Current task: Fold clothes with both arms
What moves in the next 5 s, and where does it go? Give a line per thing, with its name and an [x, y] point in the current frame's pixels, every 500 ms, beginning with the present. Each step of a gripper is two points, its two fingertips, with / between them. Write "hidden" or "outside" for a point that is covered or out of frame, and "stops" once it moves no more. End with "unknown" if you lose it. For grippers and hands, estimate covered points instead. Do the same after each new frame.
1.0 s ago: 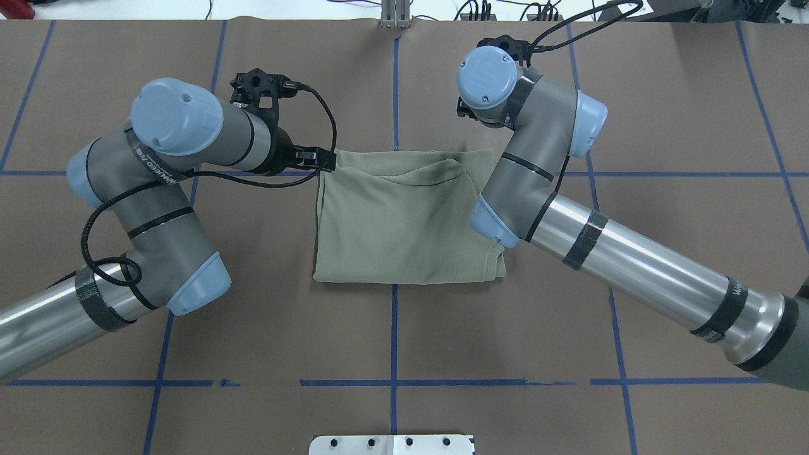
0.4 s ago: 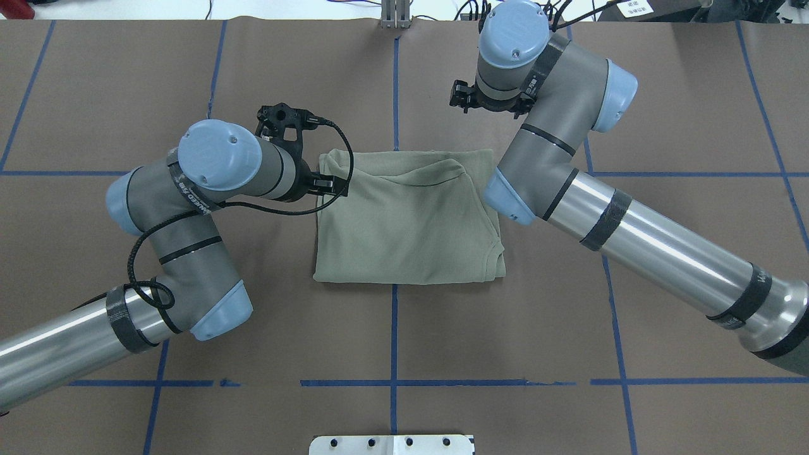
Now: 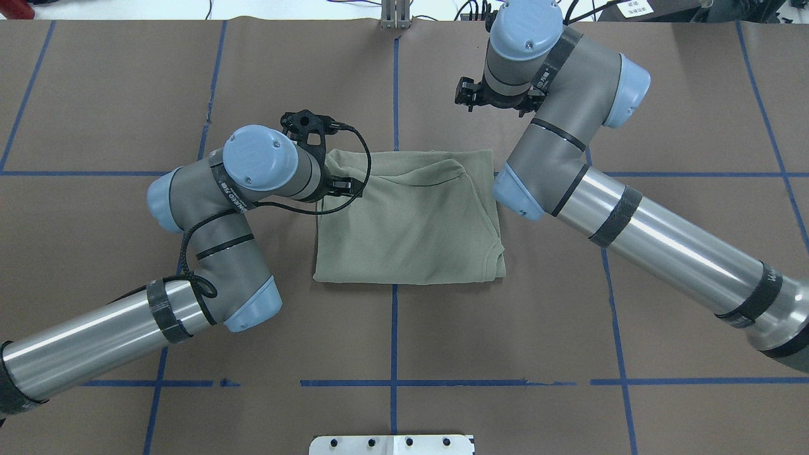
robot's left gripper: [307, 187]/[351, 192] [309, 175]/[351, 180] [284, 142]/[327, 148] [262, 121]/[310, 132] [164, 103]/[218, 125] outside/[35, 95] outside outside outside outside outside
robot's right gripper: [472, 108]/[518, 112] [479, 107]/[525, 111] [481, 109]/[528, 113] [550, 97]/[601, 89] [697, 88]/[747, 70] outside outside outside outside outside outside

